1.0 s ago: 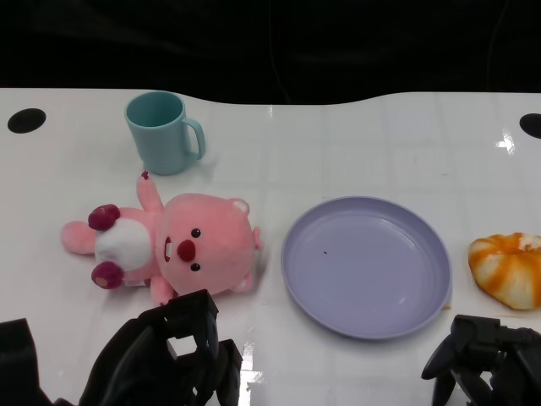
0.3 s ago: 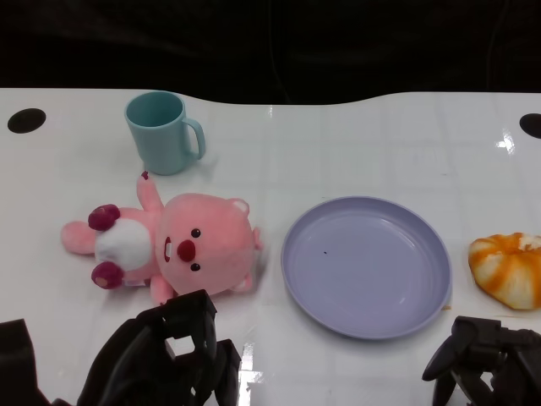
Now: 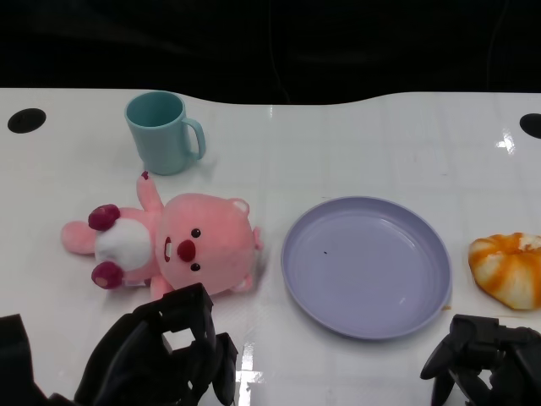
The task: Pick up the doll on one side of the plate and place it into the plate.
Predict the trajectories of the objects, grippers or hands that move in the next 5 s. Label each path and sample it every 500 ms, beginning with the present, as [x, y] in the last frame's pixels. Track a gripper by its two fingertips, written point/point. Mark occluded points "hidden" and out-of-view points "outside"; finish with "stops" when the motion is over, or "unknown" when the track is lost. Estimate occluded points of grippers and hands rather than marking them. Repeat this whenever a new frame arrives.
pink plush doll: [173, 243] [173, 243] [173, 243] [173, 243] [173, 243] [173, 243] [175, 239] [180, 235] [184, 238] [191, 243] [188, 237]
left gripper: [227, 404]/[209, 352] [239, 346]/[223, 285] [211, 297]/[205, 207] [171, 271]/[171, 150] [144, 270]/[157, 145] [140, 267]/[164, 163] [138, 260]/[154, 188] [144, 258]/[161, 205] [151, 263]/[167, 212] [166, 270]/[175, 213] [160, 264]/[171, 202]
right gripper: [435, 404]/[421, 376] [434, 404]/[420, 378] [434, 404]/[420, 377] [434, 404]/[421, 376] [434, 404]/[421, 376] [435, 404]/[423, 374] [436, 404]/[423, 376] [436, 404]/[422, 379] [438, 404]/[423, 386] stops

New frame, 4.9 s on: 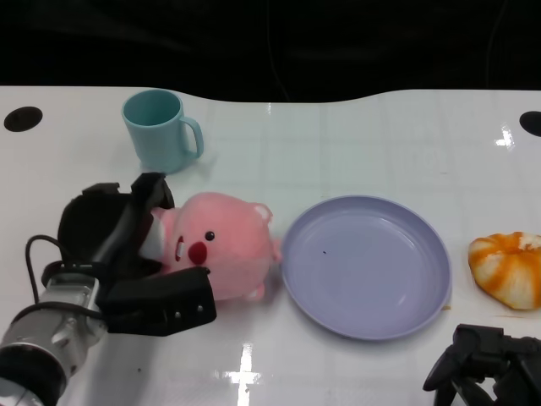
pink plush doll: [189, 240] [184, 226] [238, 204] [315, 199] [365, 208] [369, 220] [373, 231] stops
left gripper: [161, 266]/[172, 206] [156, 252]/[167, 187] [210, 232]/[222, 165] [285, 224]/[302, 162] [333, 224]/[347, 173] [333, 226]/[355, 165] [332, 228]/[364, 156] [313, 231]/[346, 172] [289, 235]/[322, 194] [251, 297]/[260, 261] [234, 376]/[231, 326]

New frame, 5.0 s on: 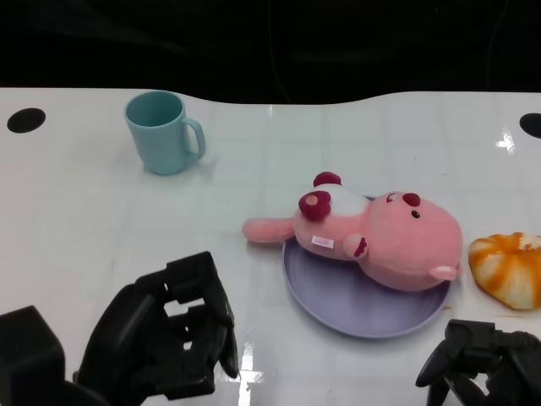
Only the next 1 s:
left gripper: [234, 376]/[231, 326] [228, 404]/[215, 348] [230, 404]/[218, 357]

